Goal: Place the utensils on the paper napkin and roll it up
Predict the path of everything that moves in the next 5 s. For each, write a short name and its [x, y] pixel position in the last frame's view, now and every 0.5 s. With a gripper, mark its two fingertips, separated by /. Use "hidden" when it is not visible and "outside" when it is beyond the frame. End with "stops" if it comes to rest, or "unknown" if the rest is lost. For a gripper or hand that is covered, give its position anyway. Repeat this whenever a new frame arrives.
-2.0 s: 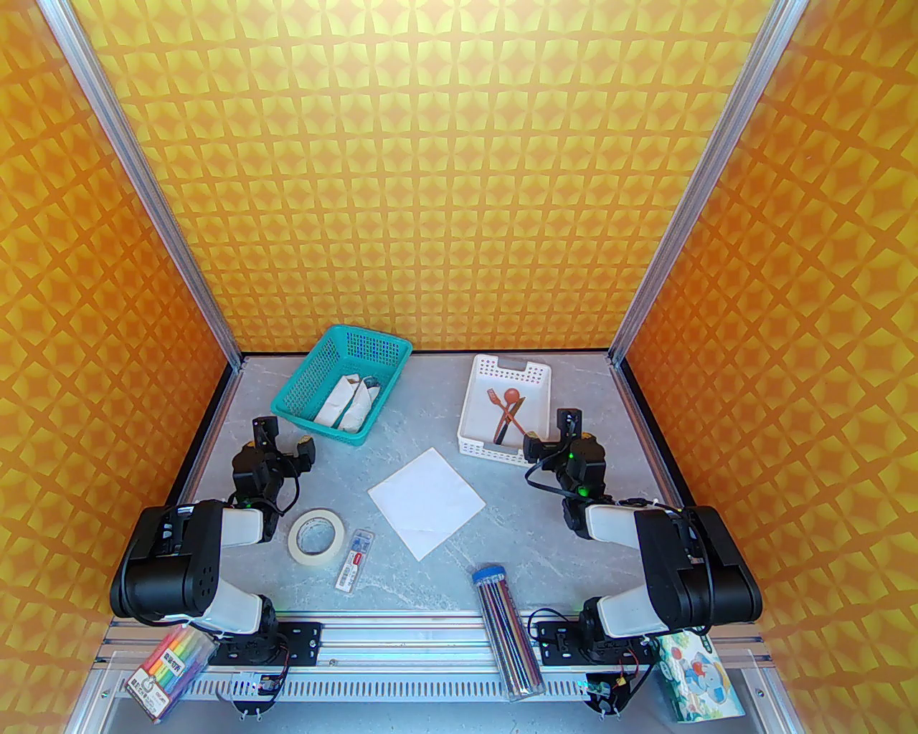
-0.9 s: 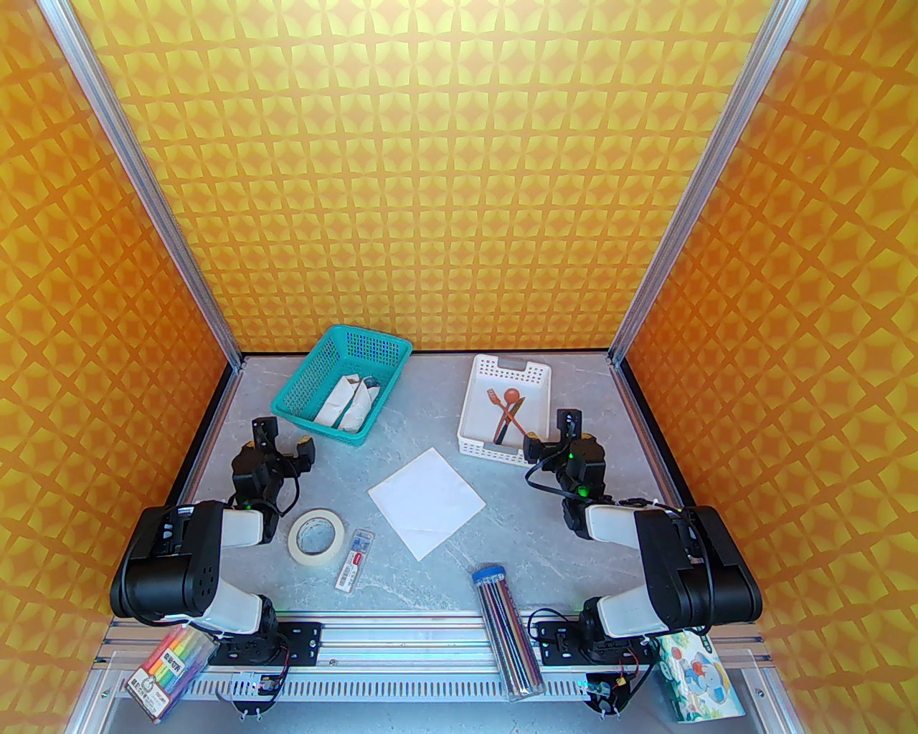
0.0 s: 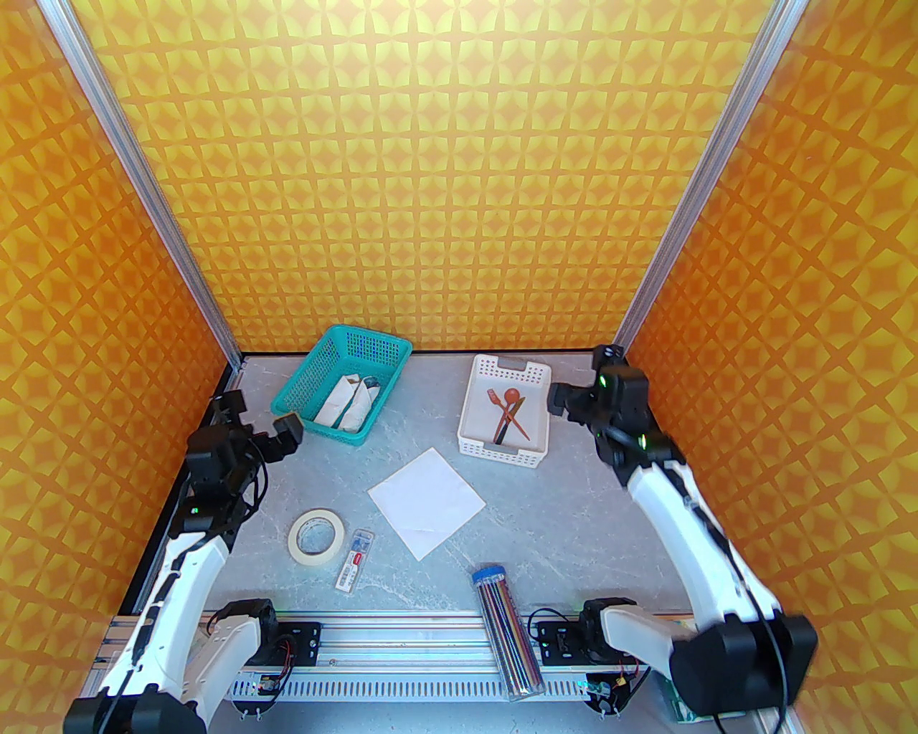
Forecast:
left gripper: [238, 419]/[291, 414] [317, 453]/[366, 457] [353, 467]/[392, 477] [362, 474]/[388, 484] [366, 480]/[386, 489] [371, 487]/[380, 492] [367, 490]/[374, 495] [359, 502]/[364, 506] [364, 507]/[372, 512] [349, 468]/[372, 472] [313, 437]/[359, 440]
right gripper: [552, 390]/[600, 394] [534, 410]/[577, 411] [528, 424]/[569, 424] [531, 429]/[573, 429] [531, 432]/[574, 432] [531, 433]/[574, 433] [531, 433]/[574, 433] [528, 433]/[571, 433] [512, 429]/[552, 427] [511, 415]/[547, 413] [508, 407]/[539, 401]

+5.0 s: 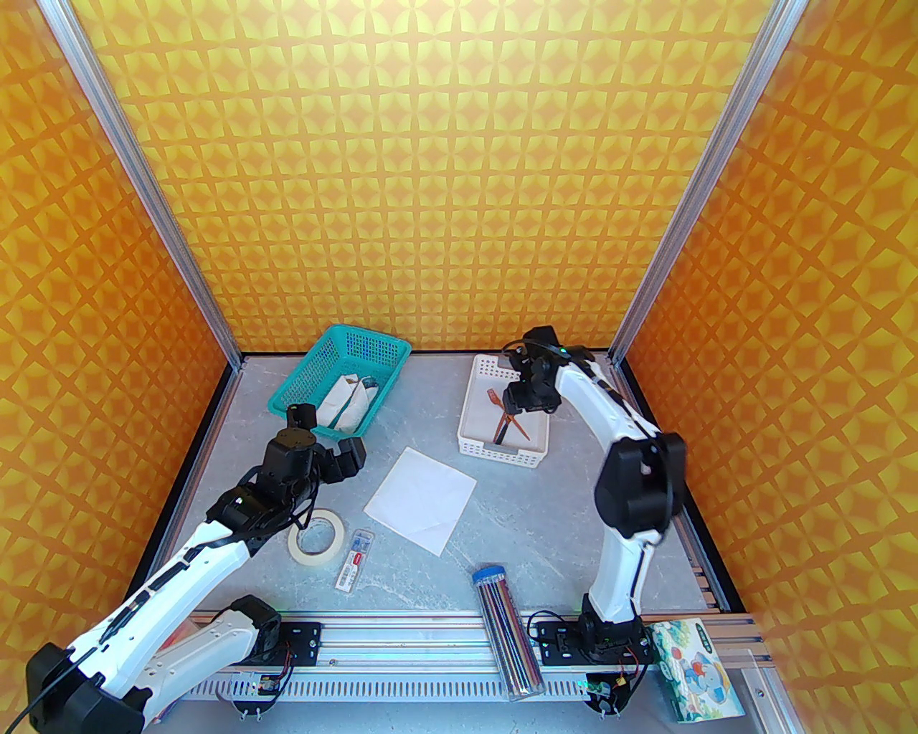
orange fork: [506, 413] [506, 413] [506, 413] [506, 413] [507, 411] [507, 407] [500, 411] [486, 420] [465, 435] [424, 469] [420, 488]
left gripper: [313, 437]/[359, 440] [300, 442]/[349, 444] [300, 442]/[349, 444] [302, 442]/[351, 446] [304, 443]/[353, 448] [304, 444]/[353, 448] [299, 443]/[349, 447] [290, 442]/[341, 445] [281, 441]/[334, 444] [276, 445]/[329, 448] [273, 449]/[326, 452]
right gripper: [508, 407]/[539, 401] [505, 411]/[526, 403] [505, 420]/[521, 410] [507, 419]/[517, 413] [508, 417]/[515, 413] [508, 413]/[514, 410] [499, 418]/[505, 416] [485, 430]/[491, 428] [463, 446]/[470, 444] [422, 479]/[429, 477] [417, 497]/[425, 495]

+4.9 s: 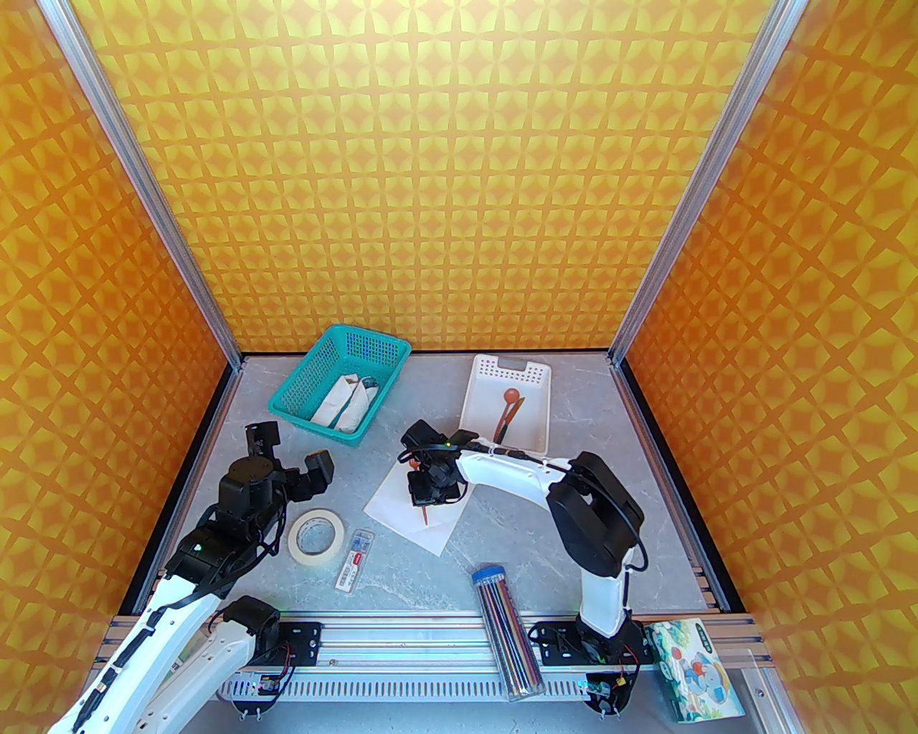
left gripper: [273, 449]/[326, 452] [273, 450]/[326, 453] [273, 450]/[326, 453] [273, 450]/[326, 453] [268, 448]/[322, 451] [262, 446]/[318, 448] [256, 445]/[313, 446] [251, 447]/[308, 447] [251, 450]/[308, 449] [254, 449]/[311, 447] [261, 446]/[317, 447]
right gripper: [417, 496]/[425, 495] [417, 499]/[425, 497] [417, 499]/[425, 497] [416, 499]/[425, 497] [416, 491]/[427, 490] [415, 482]/[430, 480] [423, 467]/[440, 464] [466, 428]/[482, 428] [495, 404]/[509, 407] stops

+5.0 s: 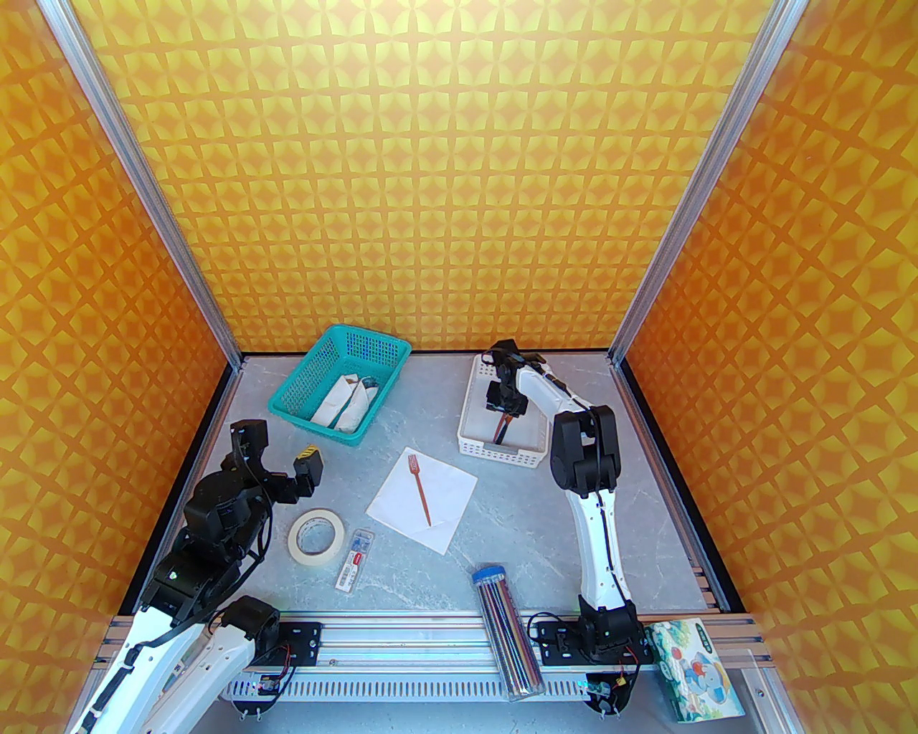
orange spoon: [505, 410] [501, 410] [499, 409] [498, 409] [497, 412] [496, 416] [495, 414] [496, 411] [499, 390] [466, 415] [429, 450]
right gripper: [495, 407]/[509, 410] [493, 410]/[506, 413] [493, 410]/[506, 413] [493, 410]/[505, 412] [491, 413]/[504, 414] [491, 416]/[501, 417] [491, 414]/[499, 414] [491, 409]/[498, 409] [494, 390]/[501, 390] [463, 417]/[470, 415] [426, 453]/[433, 452]

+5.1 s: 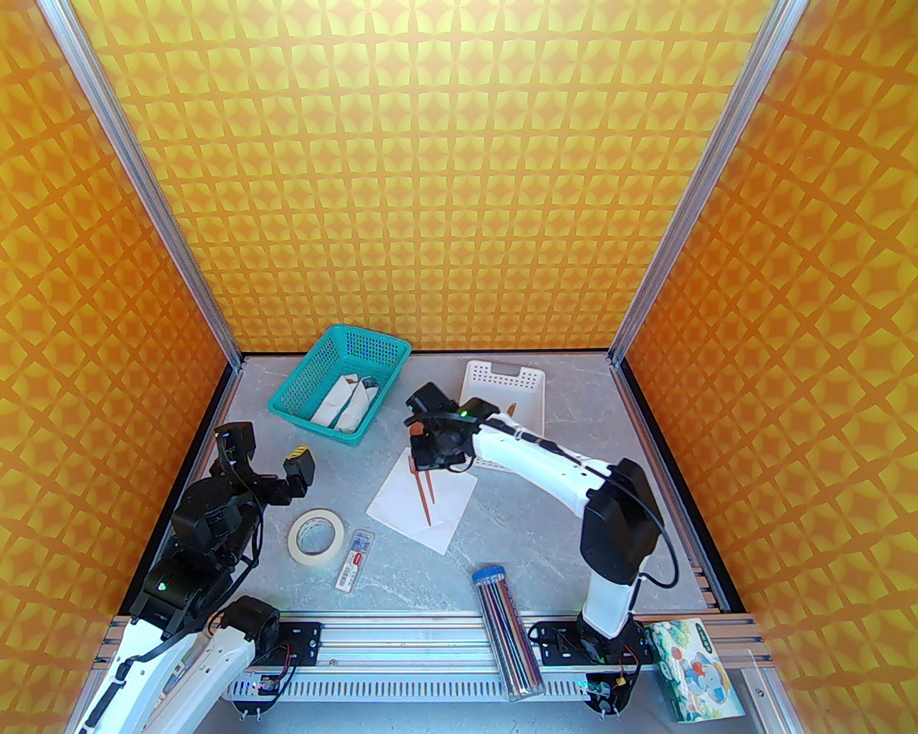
orange spoon: [422, 457] [423, 479] stops
left gripper: [250, 447]/[307, 447] [250, 449]/[307, 447] [250, 449]/[307, 447] [250, 448]/[308, 447] [251, 448]/[308, 446] [251, 447]/[308, 446] [251, 447]/[308, 446] [251, 447]/[308, 446] [251, 447]/[308, 446] [264, 444]/[321, 450] [293, 436]/[343, 457]
right gripper: [419, 460]/[426, 459] [420, 480]/[427, 479] [422, 487]/[429, 486] [422, 487]/[429, 486] [422, 487]/[429, 486] [421, 488]/[430, 486] [421, 489]/[432, 486] [419, 487]/[435, 485] [416, 467]/[433, 464] [459, 423]/[478, 423] [495, 419]/[512, 421]

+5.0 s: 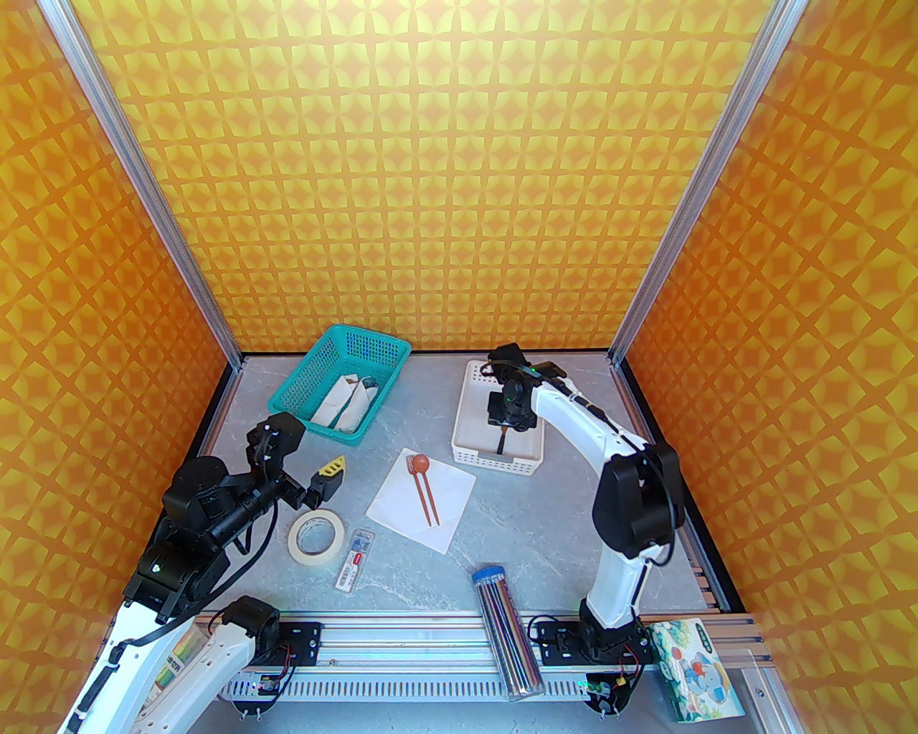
black-handled knife: [506, 429] [505, 429] [504, 429] [503, 429] [504, 426] [507, 414] [496, 413] [458, 449] [421, 485] [410, 493] [410, 495]
left gripper: [293, 436]/[343, 457] [294, 437]/[344, 459] [296, 438]/[346, 460] [298, 439]/[347, 462] [298, 439]/[347, 462] [295, 440]/[345, 462] [288, 444]/[341, 462] [284, 452]/[338, 465] [280, 461]/[335, 467] stops
right gripper: [495, 419]/[512, 421] [496, 423]/[511, 426] [497, 428]/[509, 430] [498, 433]/[508, 434] [500, 431]/[507, 432] [503, 417]/[510, 419] [492, 417]/[499, 418] [455, 454]/[462, 454] [418, 490]/[425, 489] [407, 499]/[415, 497] [407, 500]/[415, 499]

